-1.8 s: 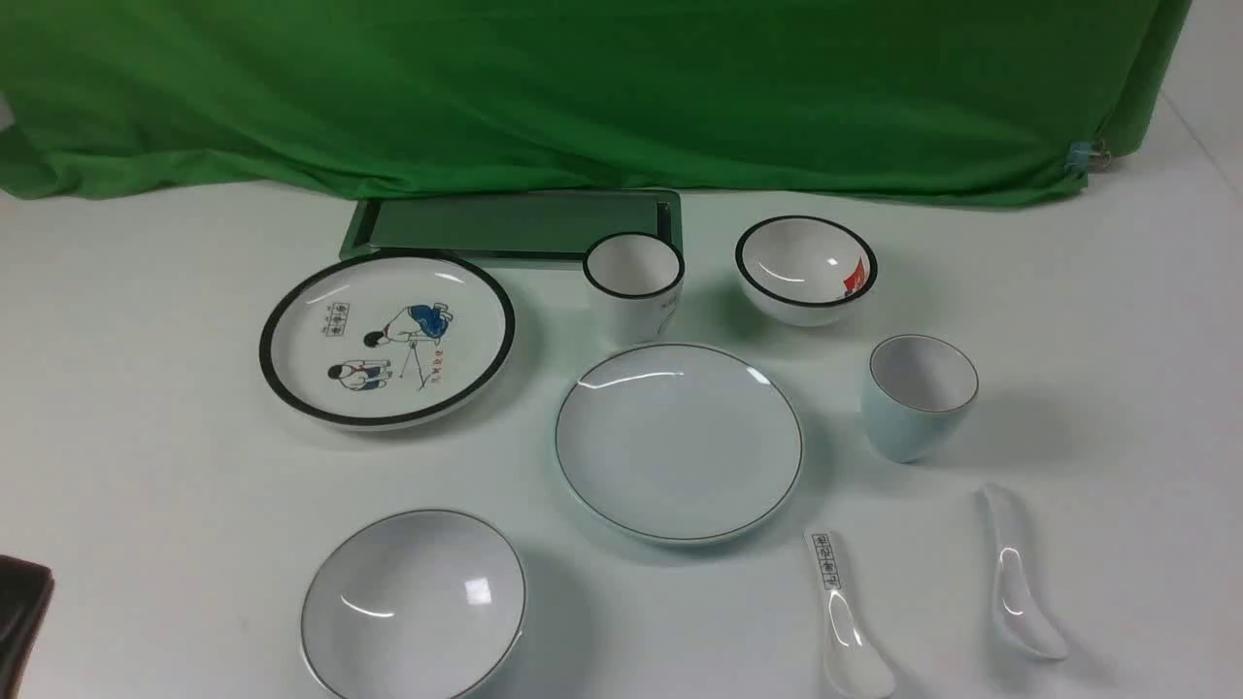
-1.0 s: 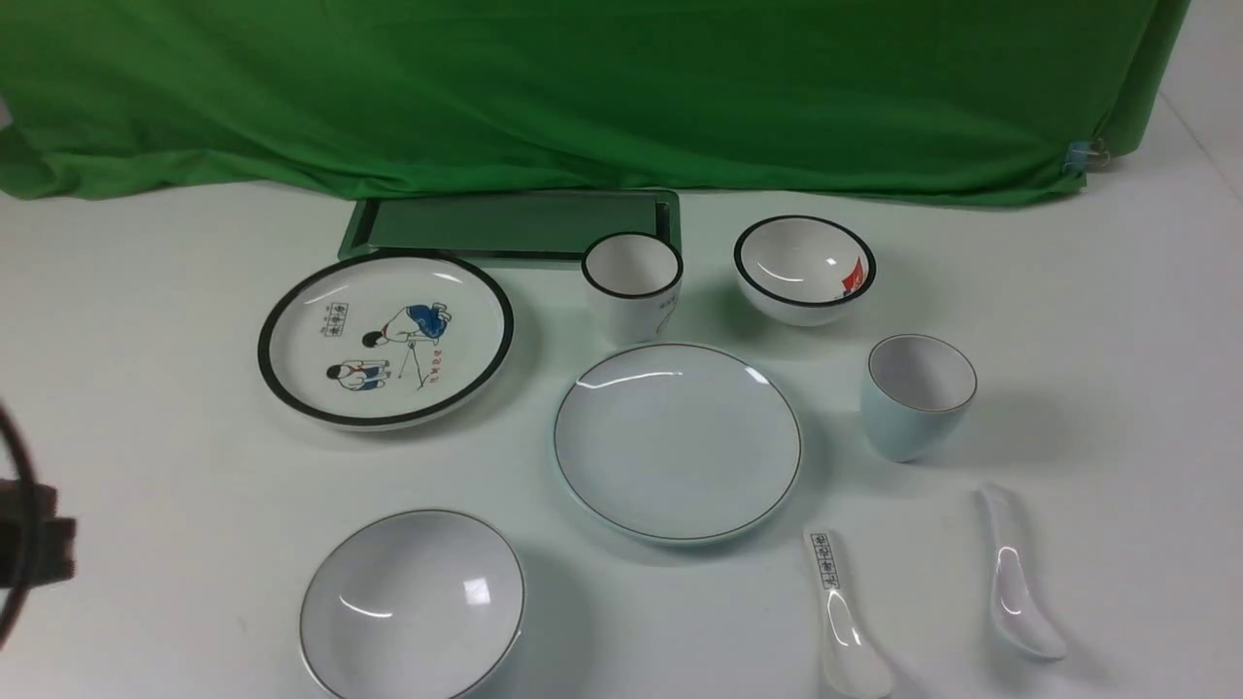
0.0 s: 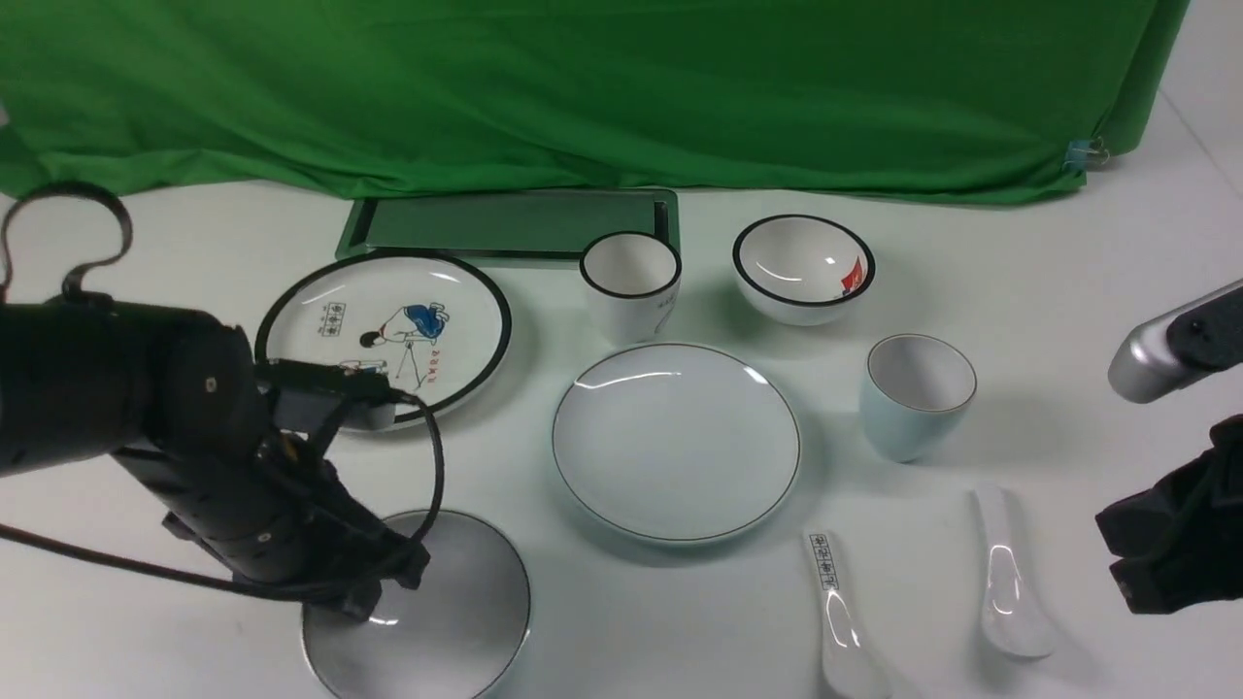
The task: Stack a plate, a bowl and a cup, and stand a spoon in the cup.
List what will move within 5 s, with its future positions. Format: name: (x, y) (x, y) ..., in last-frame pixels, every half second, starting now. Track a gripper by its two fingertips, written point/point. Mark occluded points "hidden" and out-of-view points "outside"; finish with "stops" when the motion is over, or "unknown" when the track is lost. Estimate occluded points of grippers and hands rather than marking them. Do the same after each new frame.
pale blue bowl: (418, 608) (546, 394) (686, 406) stops
pale blue cup: (919, 396) (919, 396) (919, 396) (919, 396) (919, 396) (908, 402) (806, 326) (726, 359) (685, 396) stops
robot's left gripper: (338, 600)/(363, 607) (468, 373)/(472, 374) (621, 381)/(624, 382) (615, 389)/(626, 391) (473, 250)/(534, 275) (352, 291)/(359, 294) (352, 368)/(355, 370) stops
robot's right gripper: (1117, 527)/(1119, 526) (1113, 515)/(1117, 513) (1111, 502)/(1114, 500) (1098, 479)/(1103, 477) (990, 344)/(1061, 309) (914, 392)/(955, 374) (869, 274)/(880, 268) (715, 380)/(724, 373) (703, 382)/(713, 374) (724, 341)/(771, 305) (933, 469)/(987, 426)

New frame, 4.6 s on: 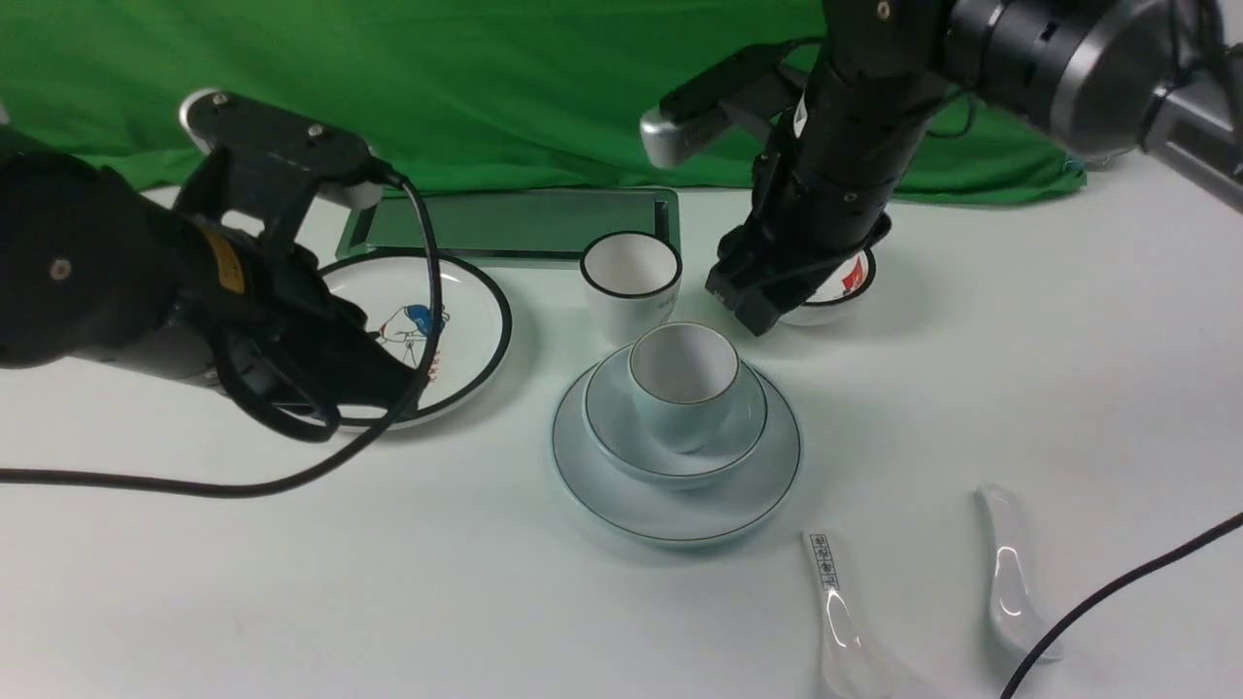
plain pale ceramic spoon: (1014, 579) (1014, 579) (1014, 579) (1025, 572) (983, 435) (804, 233) (656, 268) (662, 318) (662, 332) stops
robot's left gripper: (353, 366)/(356, 368) (352, 369)/(355, 371) (353, 370)/(356, 371) (354, 367)/(358, 369) (355, 367)/(359, 369) (355, 367)/(359, 369) (357, 368)/(360, 370) (361, 362)/(365, 364) (349, 356)/(352, 358) (162, 435)/(167, 437) (22, 491)/(27, 494)
robot's right gripper: (749, 317)/(797, 278) (963, 501)/(1021, 464) (972, 514)/(1035, 500) (977, 531)/(1007, 525) (969, 411)/(993, 404) (715, 134)/(740, 121) (617, 208)/(640, 195) (623, 268)/(647, 253) (636, 227)/(664, 209) outside (1220, 153)/(1223, 150)

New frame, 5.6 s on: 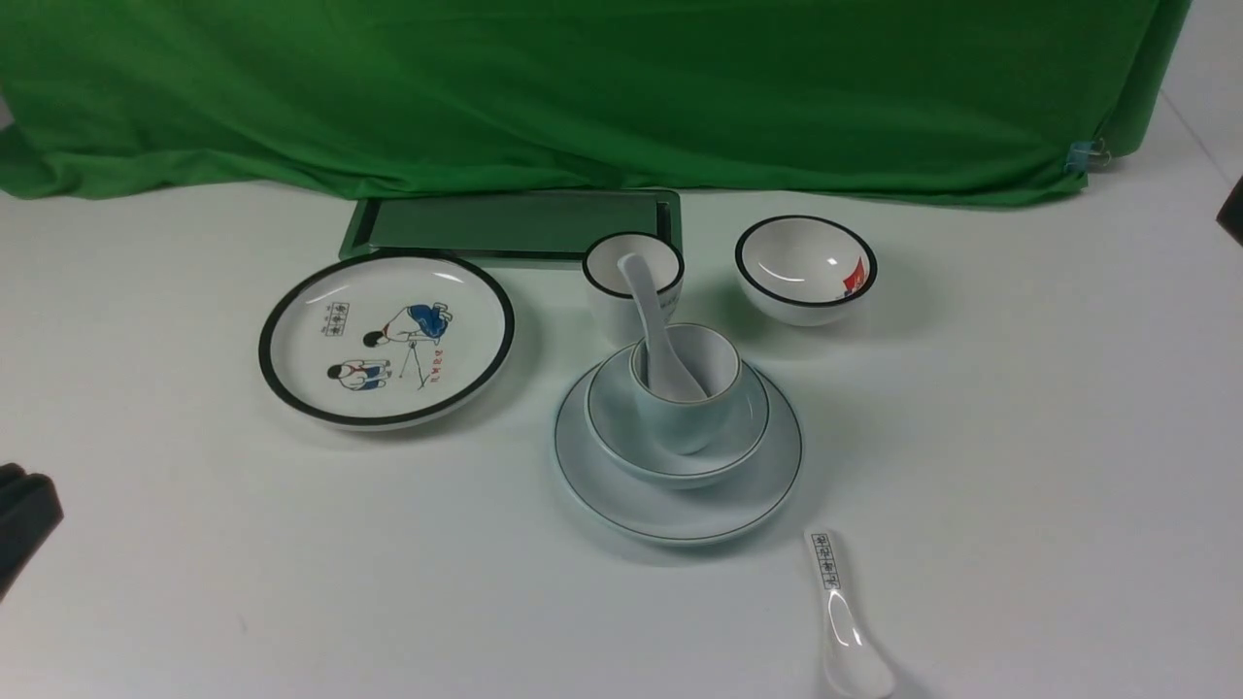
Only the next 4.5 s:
robot's left gripper: (22, 491)/(27, 494) (22, 491)/(27, 494) (22, 491)/(27, 494) (22, 491)/(27, 493) (22, 491)/(27, 493) (52, 472)/(57, 474) outside (27, 634)/(32, 634) stops
robot's right gripper: outside (1234, 360)/(1236, 358) outside outside outside outside outside outside outside outside

